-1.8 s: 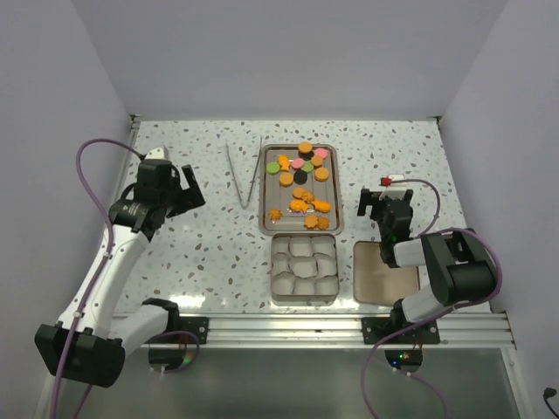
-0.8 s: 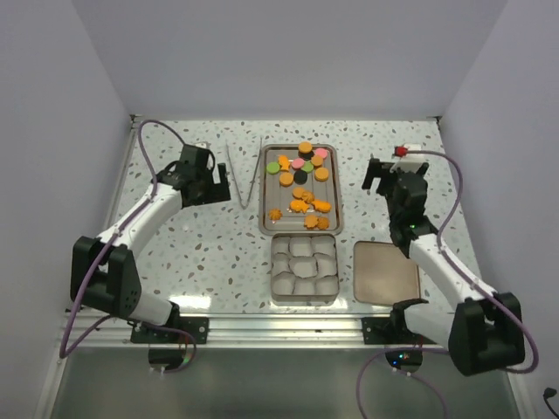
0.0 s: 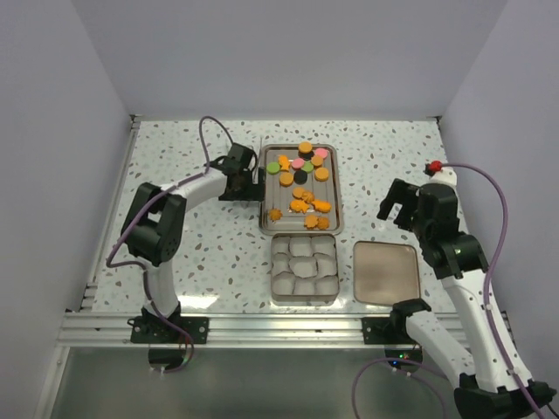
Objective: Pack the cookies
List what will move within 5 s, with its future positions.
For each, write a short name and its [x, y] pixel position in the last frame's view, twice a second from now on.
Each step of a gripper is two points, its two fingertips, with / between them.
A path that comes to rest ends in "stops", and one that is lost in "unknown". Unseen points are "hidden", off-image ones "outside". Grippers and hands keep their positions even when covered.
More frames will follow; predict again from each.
metal tongs: [244, 174] [244, 174] [244, 174] [244, 174] [238, 175] [239, 161] [242, 153] [253, 171] [259, 182] [266, 194] [269, 196]
robot's left gripper: [233, 199]/[260, 199] [231, 193]/[258, 193] [230, 190]/[255, 188] [232, 181]/[254, 180] [230, 180]/[247, 179] [229, 156]/[246, 155] [227, 157]/[246, 157] [239, 176]/[258, 178] [251, 188]/[269, 191] [253, 197]/[269, 200] [257, 202]/[272, 205]
robot's right gripper: [382, 203]/[415, 212] [378, 206]/[412, 213] [378, 207]/[411, 213] [378, 207]/[411, 213] [371, 208]/[404, 213] [352, 198]/[381, 203] [346, 195]/[373, 201] [348, 206]/[375, 214] [349, 209]/[376, 216] [347, 213]/[374, 219] [347, 213]/[375, 219]

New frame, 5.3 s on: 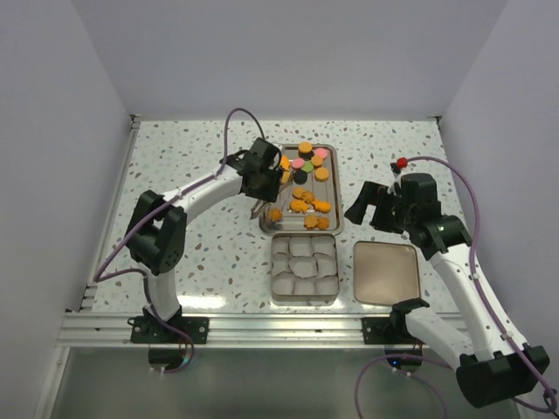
metal tongs: [271, 196] [271, 195] [266, 184] [274, 210] [287, 243] [292, 250] [291, 250] [291, 247] [290, 226] [278, 210] [277, 217]
round orange cookie: [286, 177] [286, 176] [281, 163] [299, 192] [320, 228] [325, 234] [324, 238] [323, 244] stops
robot's left gripper: [262, 197]/[275, 200] [263, 197]/[274, 200] [261, 181]/[272, 183] [268, 219]/[279, 224] [279, 244]/[288, 251] [285, 250]/[293, 257] [281, 247]/[291, 255] [279, 246]/[292, 257] [285, 219]/[299, 230] [264, 208]/[279, 216] [262, 217]/[275, 225]
robot's right gripper: [346, 213]/[374, 219] [346, 213]/[374, 219] [341, 215]/[369, 220] [338, 214]/[365, 219] [340, 203]/[367, 209] [344, 207]/[371, 214] [344, 209]/[371, 217] [344, 214]/[371, 222] [348, 215]/[375, 224] [351, 218]/[378, 227] [352, 222]/[381, 229]

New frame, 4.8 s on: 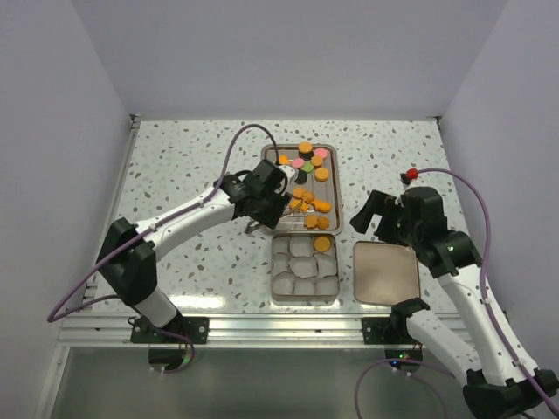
metal tongs: [277, 215] [276, 222] [276, 220] [277, 204] [269, 240] [266, 263] [266, 262] [265, 248] [264, 220] [263, 223] [263, 228]
orange fish-shaped cookie: [299, 205] [300, 204] [302, 199] [302, 185] [303, 222] [304, 247] [296, 251] stops
robot's left gripper: [262, 215]/[276, 223] [263, 219]/[276, 227] [267, 221]/[276, 226] [268, 203]/[277, 209] [258, 247]/[267, 254] [260, 263]/[268, 271] [257, 260]/[268, 269] [261, 244]/[275, 255] [250, 218]/[267, 226] [251, 221]/[266, 229] [250, 231]/[265, 238]
robot's right gripper: [352, 220]/[380, 228] [352, 223]/[381, 230] [351, 224]/[380, 230] [339, 218]/[367, 224] [326, 207]/[350, 216] [325, 209]/[348, 219] [326, 212]/[349, 223] [326, 215]/[349, 226] [328, 215]/[351, 226] [329, 219]/[353, 230] [330, 223]/[355, 232]

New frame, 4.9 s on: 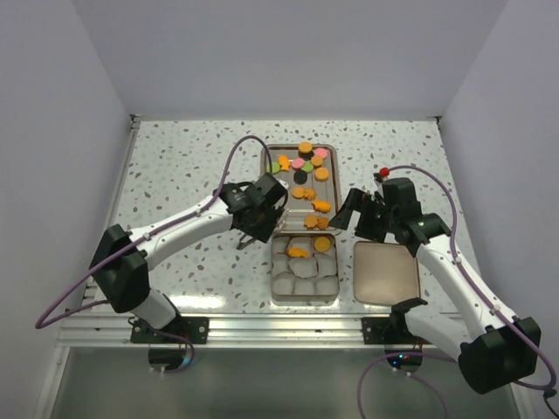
metal tongs: [264, 228] [261, 233] [261, 234] [258, 227] [256, 240] [253, 256] [249, 258] [248, 257] [249, 254] [250, 253] [255, 244]
orange flower-shaped cookie: hidden hidden hidden [280, 196] [282, 216] [281, 234] [280, 238] [281, 240] stops
robot's left gripper: [250, 229]/[264, 237] [252, 231]/[265, 238] [253, 233]/[264, 238] [259, 211]/[269, 215] [250, 247]/[259, 252] [245, 258]/[254, 263] [241, 260]/[250, 265] [240, 259]/[252, 265] [242, 254]/[254, 261] [243, 253]/[255, 260] [246, 246]/[259, 253]

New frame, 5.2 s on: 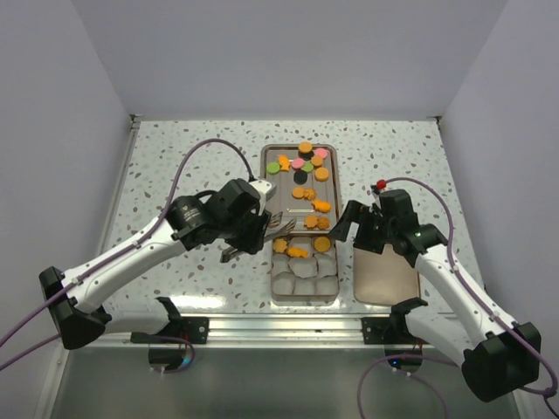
metal tongs: [258, 238] [273, 221] [277, 215] [278, 210] [276, 205] [269, 203] [270, 228] [279, 261] [283, 273] stops
small round orange cookie: [299, 192] [299, 192] [299, 192] [300, 189] [300, 184] [299, 176] [307, 204] [321, 241] [326, 256] [327, 261] [325, 264]
robot's left gripper: [249, 239]/[262, 246] [261, 223]/[275, 230] [265, 217]/[277, 225] [268, 208]/[279, 215] [270, 204]/[280, 209] [263, 197]/[273, 202] [256, 236]/[264, 242] [270, 265]/[277, 273] [272, 276]/[279, 284] [276, 279]/[283, 287] [275, 277]/[284, 286]
robot's right gripper: [329, 235]/[353, 244] [338, 242]/[364, 249] [348, 250]/[375, 257] [351, 251]/[379, 259] [350, 249]/[379, 259] [341, 229]/[369, 239] [330, 198]/[356, 209] [326, 196]/[350, 208] [329, 202]/[353, 214] [331, 204]/[356, 217] [334, 210]/[359, 223]

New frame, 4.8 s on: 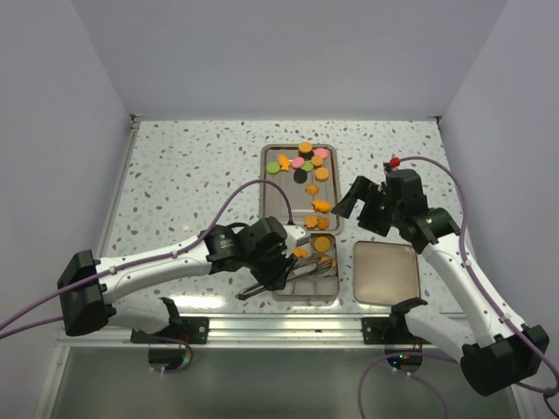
metal tongs: [285, 278] [283, 275] [293, 253] [290, 224] [297, 219] [301, 215] [301, 209] [301, 208] [300, 207] [293, 199] [276, 226]
orange fish-shaped cookie: [321, 206] [321, 206] [321, 206] [321, 206] [322, 206] [324, 202] [323, 196] [324, 194] [324, 192] [315, 183] [308, 209]
robot's left gripper: [276, 278]/[284, 286] [275, 276]/[284, 286] [287, 253]/[298, 264] [278, 221]/[291, 231] [288, 218]/[300, 227] [291, 214]/[303, 222] [286, 206]/[300, 215] [291, 207]/[302, 215] [289, 209]/[300, 216] [283, 199]/[295, 206] [259, 225]/[271, 233]
robot's right gripper: [333, 210]/[358, 222] [334, 212]/[360, 225] [333, 212]/[358, 224] [331, 202]/[355, 217] [338, 212]/[364, 225] [341, 212]/[368, 223] [340, 212]/[368, 223] [342, 211]/[369, 222] [343, 211]/[370, 222] [340, 213]/[367, 225] [337, 212]/[363, 224]

